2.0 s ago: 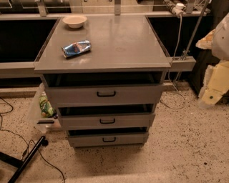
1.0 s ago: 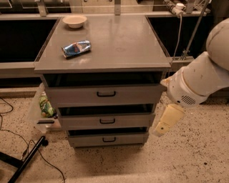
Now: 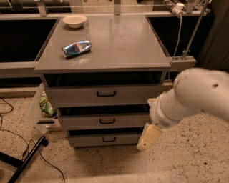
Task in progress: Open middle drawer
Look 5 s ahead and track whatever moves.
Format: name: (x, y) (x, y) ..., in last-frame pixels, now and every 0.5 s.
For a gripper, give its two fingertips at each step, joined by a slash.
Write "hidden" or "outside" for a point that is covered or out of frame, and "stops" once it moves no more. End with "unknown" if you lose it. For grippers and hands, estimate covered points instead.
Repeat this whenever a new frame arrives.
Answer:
robot gripper: (140, 148)/(148, 101) (133, 149)/(144, 106) (132, 145)/(145, 102) (126, 145)/(141, 107) (121, 144)/(137, 109) (117, 142)/(134, 108) (113, 142)/(130, 109) (109, 142)/(124, 111) (109, 142)/(125, 111) (109, 140)/(124, 110) (108, 134)/(121, 106)

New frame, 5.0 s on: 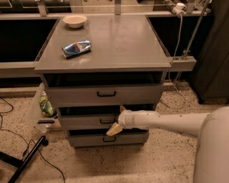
grey drawer with black handle: (107, 119) (107, 119) (107, 119) (107, 119) (107, 120) (107, 122) (107, 123) (107, 124) (107, 124) (107, 125) (107, 127)
robot gripper: (108, 134)/(121, 106) (108, 133)/(120, 106) (108, 134)/(119, 107) (109, 137)/(119, 110) (111, 143)/(121, 114) (111, 148)/(122, 118) (111, 150)/(121, 120) (111, 151)/(121, 121) (111, 152)/(122, 123) (111, 155)/(122, 125) (111, 158)/(122, 127)

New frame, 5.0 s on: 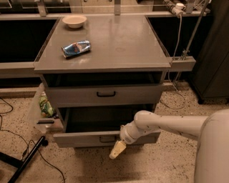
grey drawer with black handle: (107, 127) (107, 127) (107, 129) (107, 130) (107, 130) (107, 133) (107, 133) (107, 135) (107, 137) (107, 139) (107, 142)
robot gripper: (111, 158)/(122, 127) (111, 158)/(122, 128) (111, 160)/(121, 130) (111, 163)/(121, 132) (111, 165)/(121, 133) (110, 170)/(122, 139) (109, 171)/(121, 140) (109, 174)/(122, 142) (109, 177)/(123, 146) (109, 180)/(123, 149) (108, 182)/(124, 153)

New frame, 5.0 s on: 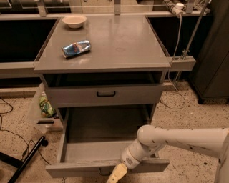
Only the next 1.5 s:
grey drawer with black handle: (107, 142) (107, 144) (107, 146) (108, 147)
robot gripper: (108, 182)/(124, 153) (109, 182)/(125, 157) (110, 182)/(126, 160) (110, 182)/(126, 161)

